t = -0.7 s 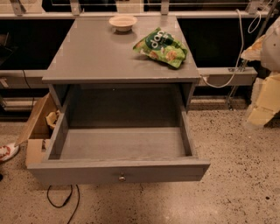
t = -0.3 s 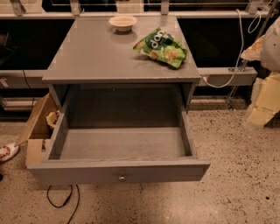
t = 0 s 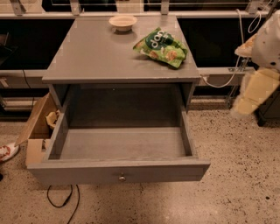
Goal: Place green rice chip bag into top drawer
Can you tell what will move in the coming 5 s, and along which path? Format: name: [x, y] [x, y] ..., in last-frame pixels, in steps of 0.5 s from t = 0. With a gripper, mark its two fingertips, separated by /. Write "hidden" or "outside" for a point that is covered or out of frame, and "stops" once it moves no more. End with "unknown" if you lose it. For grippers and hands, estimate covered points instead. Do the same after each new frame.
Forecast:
green rice chip bag: [161, 48] [161, 48] [161, 48] [161, 48] [161, 48] [160, 48] [158, 48] [156, 48] [152, 50] [153, 51] [162, 51]
robot gripper: [236, 116]/[232, 109] [211, 92]/[208, 87] [191, 70]/[189, 65] [177, 56]/[175, 51] [170, 57]/[169, 52] [161, 58]/[161, 51] [152, 59]/[153, 51] [146, 58]/[147, 50] [144, 55]/[145, 49] [146, 53]/[147, 49] [155, 54]/[156, 49]

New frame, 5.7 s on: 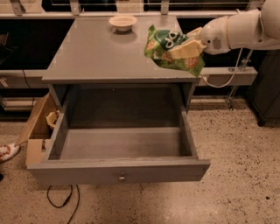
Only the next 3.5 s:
green rice chip bag: [174, 51] [166, 74] [153, 101] [127, 122] [114, 127] [109, 124] [109, 126] [110, 129]
robot gripper: [168, 54]/[168, 49] [159, 78]/[161, 72] [147, 105]/[149, 98] [121, 126]/[123, 119] [109, 130]/[111, 124] [105, 126]/[107, 121] [106, 126]/[108, 122] [108, 128]/[109, 123]

